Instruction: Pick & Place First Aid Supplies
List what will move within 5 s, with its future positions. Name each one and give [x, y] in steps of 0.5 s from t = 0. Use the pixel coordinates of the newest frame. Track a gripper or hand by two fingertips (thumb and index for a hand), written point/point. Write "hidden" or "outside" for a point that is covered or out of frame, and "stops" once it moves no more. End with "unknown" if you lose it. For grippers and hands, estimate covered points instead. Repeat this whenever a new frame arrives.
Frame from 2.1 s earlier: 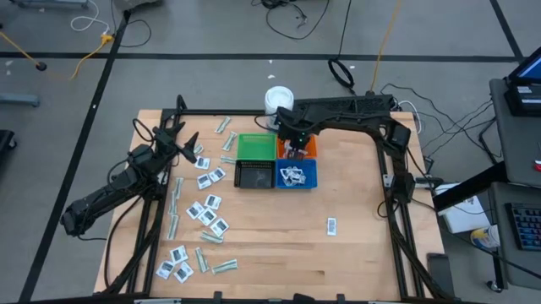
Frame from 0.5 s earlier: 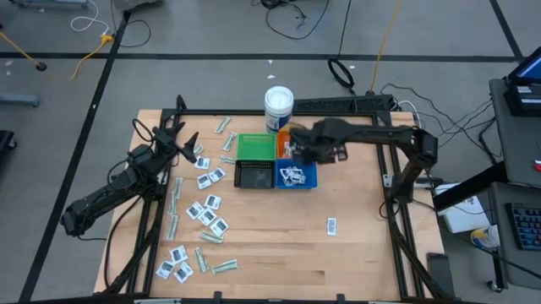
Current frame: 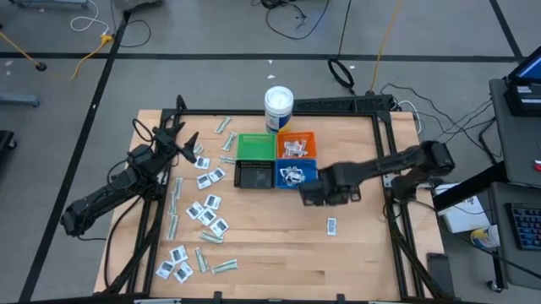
small white ointment packet: [331, 226] [331, 226] hidden hidden hidden hidden hidden hidden hidden hidden [293, 148]
robot's right gripper: [323, 198]/[333, 197] [326, 218]/[336, 218] [322, 226]/[331, 225] [323, 228]/[332, 228] [328, 225]/[329, 224] [328, 210]/[328, 210] [316, 193]/[316, 193] [306, 153]/[306, 153] [301, 138]/[301, 138] [298, 146]/[298, 146] [296, 151]/[296, 145]

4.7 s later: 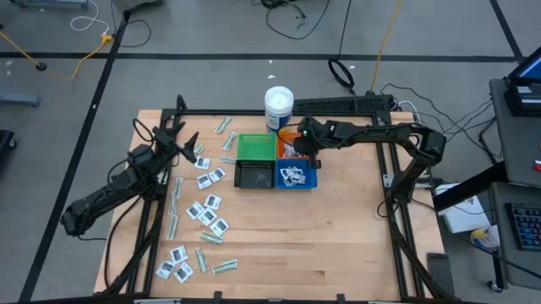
robot's left gripper: [186, 122]/[199, 132] [186, 122]/[199, 132] [186, 122]/[199, 132] [186, 123]/[199, 132] [186, 123]/[199, 132] [186, 123]/[199, 132] [186, 123]/[199, 132] [186, 123]/[199, 132] [186, 123]/[199, 132] [189, 126]/[200, 135] [192, 133]/[205, 136]
robot's right gripper: [298, 146]/[298, 146] [295, 151]/[297, 142] [295, 138]/[299, 123] [319, 134]/[327, 120] [336, 146]/[344, 134] [340, 152]/[347, 140] [346, 145]/[356, 134] [350, 138]/[361, 128] stops

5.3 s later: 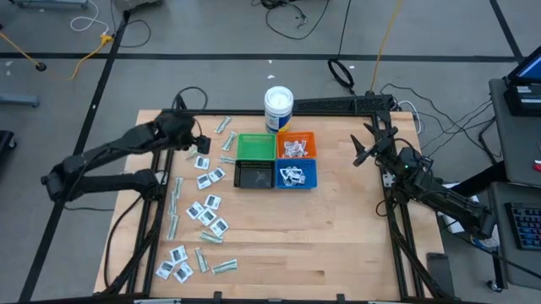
human hand: outside outside outside outside outside [196, 299]/[167, 278] [205, 296]/[178, 275] [205, 292]/[178, 275] outside outside outside
robot's left gripper: [197, 137]/[210, 141] [189, 150]/[205, 153] [190, 157]/[205, 161] [195, 136]/[210, 141] [205, 116]/[219, 121] [212, 120]/[225, 125] [218, 124]/[229, 129] [224, 127]/[226, 128] [220, 121]/[220, 121] [215, 124]/[215, 124] [226, 133]/[226, 133]

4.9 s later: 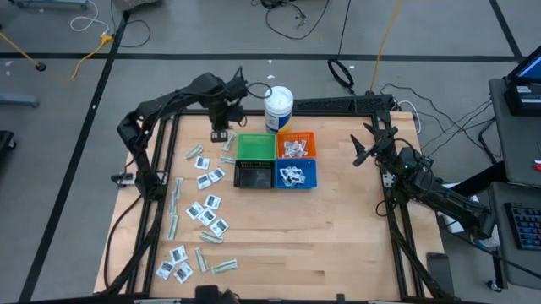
robot's left gripper: [223, 131]/[223, 131] [248, 136]/[248, 136] [255, 149]/[255, 149] [253, 143]/[254, 148] [252, 128]/[257, 141] [227, 129]/[237, 135] [217, 136]/[228, 140] [220, 140]/[230, 144] [222, 144]/[228, 147] [223, 141]/[223, 141] [212, 142]/[212, 142]

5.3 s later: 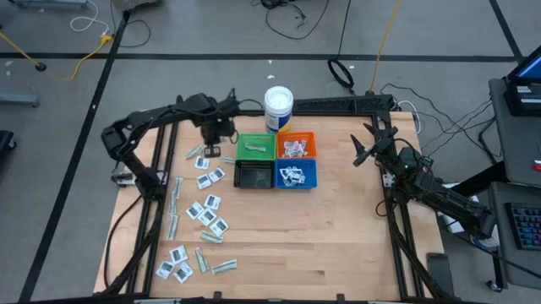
robot's left gripper: [215, 143]/[215, 143] [239, 139]/[239, 139] [248, 143]/[248, 143] [255, 146]/[255, 146] [256, 145]/[256, 150] [248, 138]/[253, 146] [245, 136]/[250, 144] [240, 143]/[245, 151] [230, 152]/[235, 160] [203, 151]/[210, 158] [192, 145]/[200, 150]

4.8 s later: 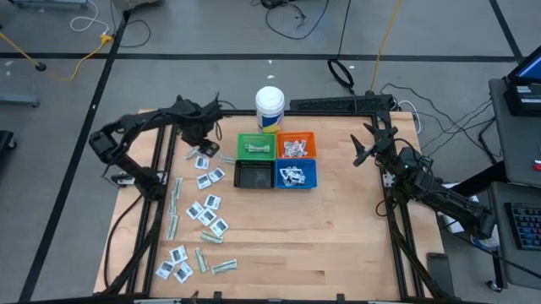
pale green wrapped bandage: [194, 151] [194, 151] [194, 151] [196, 149] hidden hidden hidden hidden hidden hidden [260, 149]
robot's left gripper: [195, 147]/[203, 152] [193, 148]/[202, 154] [194, 147]/[202, 153] [200, 150]/[203, 152] [205, 148]/[205, 148] [209, 149]/[209, 149] [236, 141]/[236, 141] [257, 145]/[257, 145] [264, 148]/[264, 149] [257, 143]/[260, 152] [236, 146]/[236, 158]

